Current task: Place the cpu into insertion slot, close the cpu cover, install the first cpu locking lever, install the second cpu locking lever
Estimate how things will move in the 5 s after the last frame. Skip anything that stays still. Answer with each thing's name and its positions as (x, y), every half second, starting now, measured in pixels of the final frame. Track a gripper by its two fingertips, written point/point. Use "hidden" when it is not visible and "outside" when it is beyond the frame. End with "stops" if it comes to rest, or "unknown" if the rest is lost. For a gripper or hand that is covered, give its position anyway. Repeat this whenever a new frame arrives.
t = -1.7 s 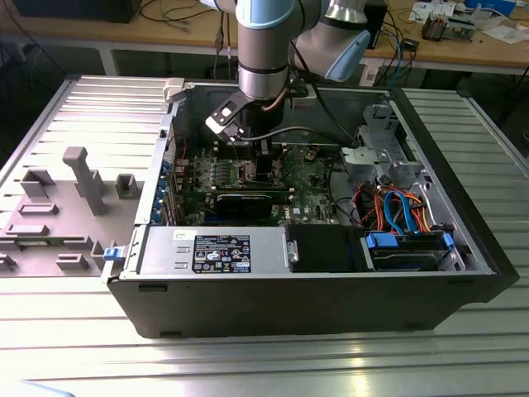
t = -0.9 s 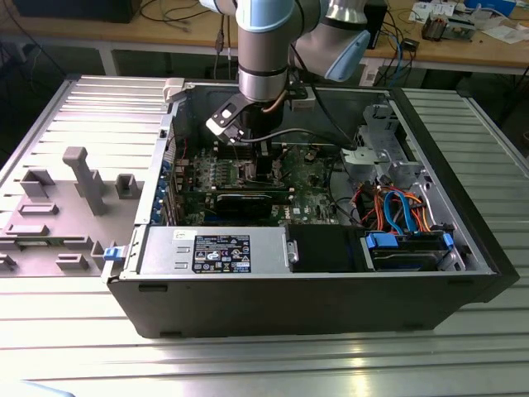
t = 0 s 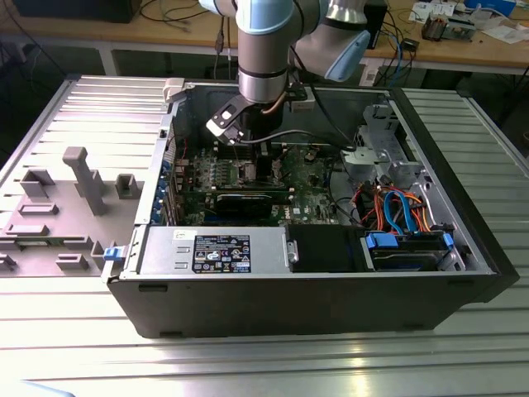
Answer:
gripper: (261, 182)/(259, 165) (262, 175)/(259, 156) (261, 169)/(260, 160) (261, 165)/(261, 163) (261, 163)/(261, 163) stops

